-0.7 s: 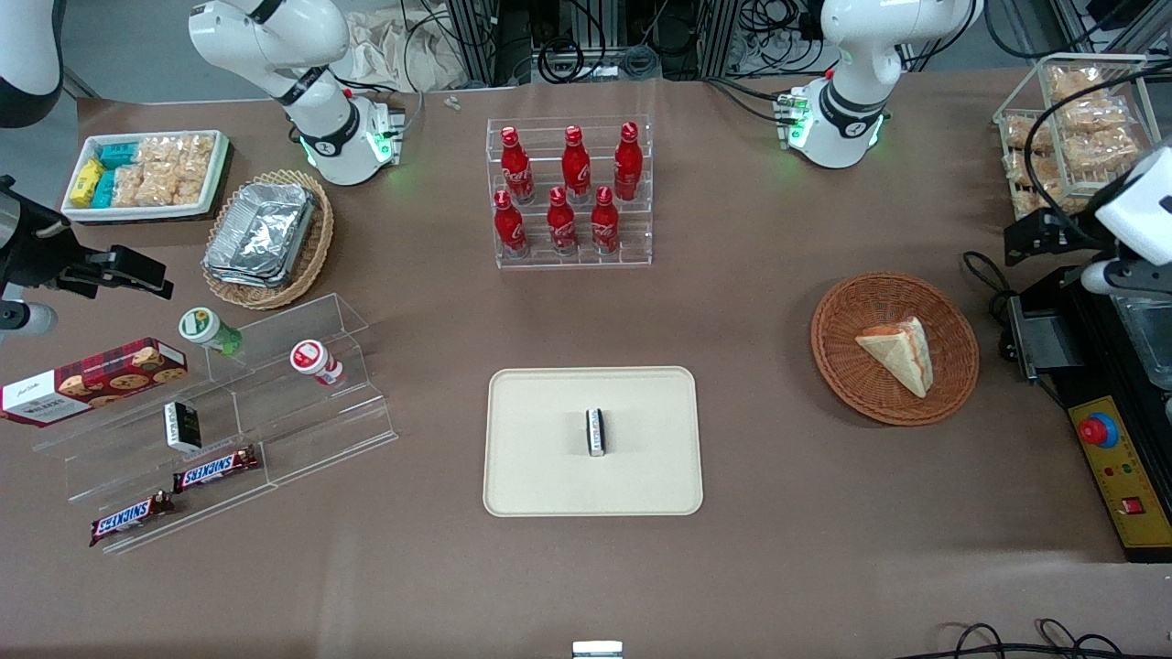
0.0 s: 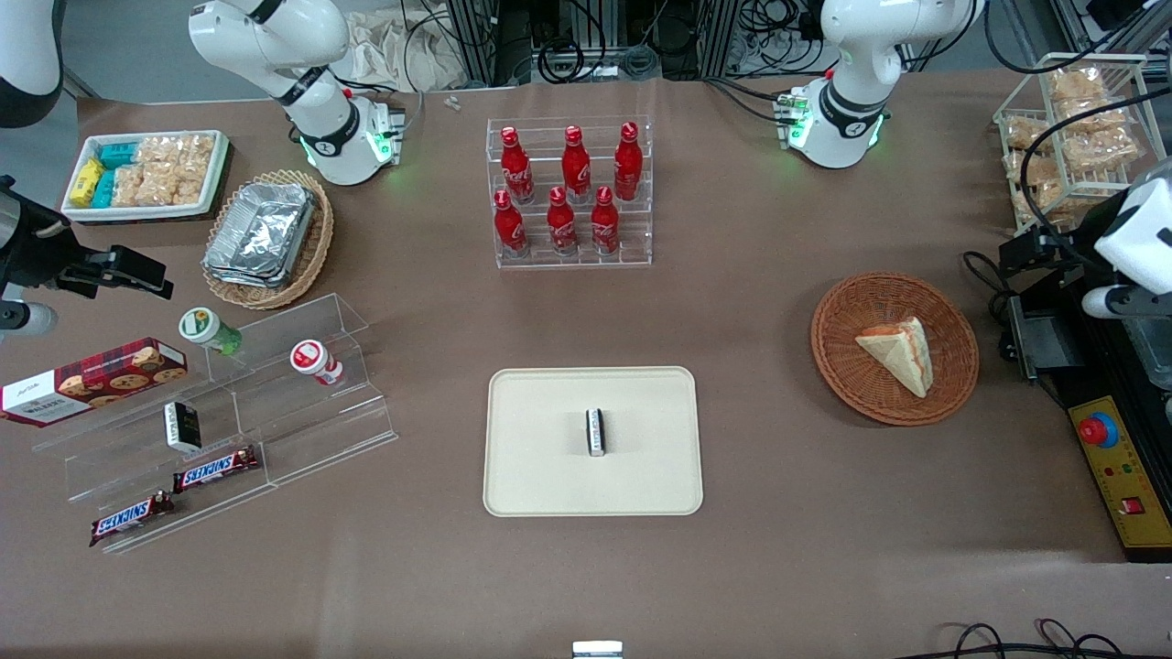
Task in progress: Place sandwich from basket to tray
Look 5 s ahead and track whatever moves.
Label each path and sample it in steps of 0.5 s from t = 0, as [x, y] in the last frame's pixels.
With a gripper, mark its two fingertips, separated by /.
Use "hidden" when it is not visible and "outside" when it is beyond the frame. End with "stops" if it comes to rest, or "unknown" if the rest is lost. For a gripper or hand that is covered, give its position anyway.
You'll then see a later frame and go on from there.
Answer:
triangular wrapped sandwich: [899, 353] [899, 353] [899, 353] [899, 353] [899, 354] [900, 355] [901, 357] [929, 310] [837, 315] hidden hidden
gripper: [1003, 272]/[1077, 272] [960, 325]/[1012, 304] [904, 362]/[938, 329] [898, 369]/[928, 335] [899, 371]/[924, 337] [893, 374]/[906, 354] [901, 369]/[907, 358] [953, 312]/[962, 303] [819, 299]/[832, 295] [699, 375]/[711, 374] [688, 415]/[699, 414]

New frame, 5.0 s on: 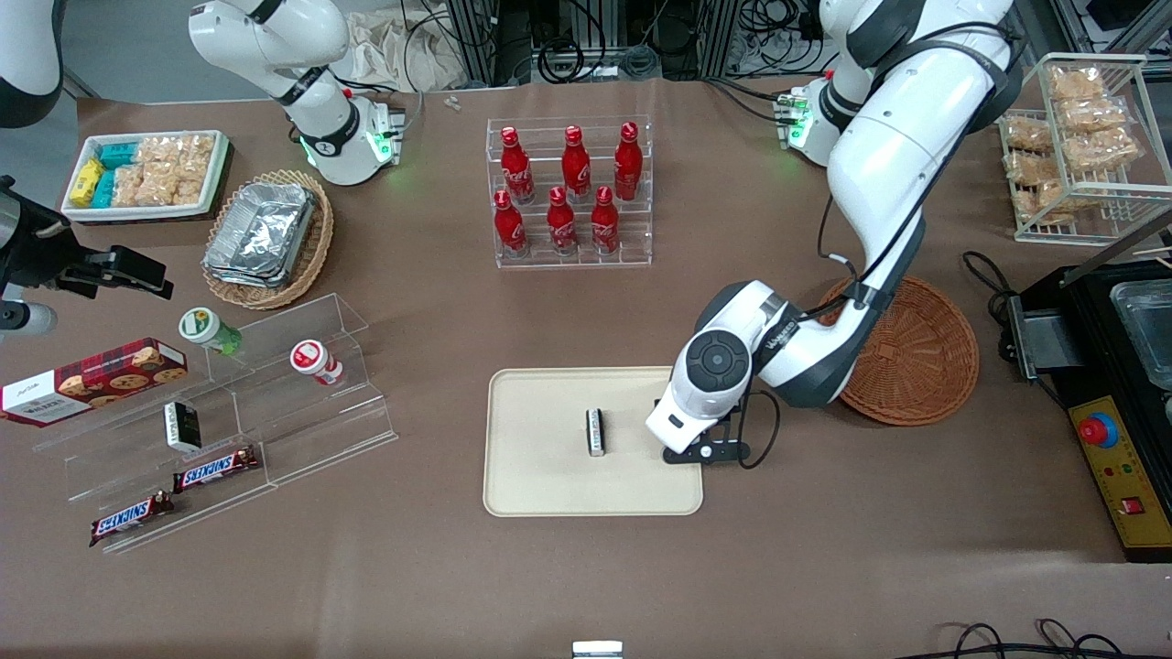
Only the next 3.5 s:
gripper: [687, 417]/[697, 416] [671, 435]/[680, 434] [656, 439]/[691, 437] [647, 449]/[698, 443] [658, 441]/[715, 431] [716, 430]/[777, 412] [837, 378]/[904, 367] [971, 313]/[1041, 315]

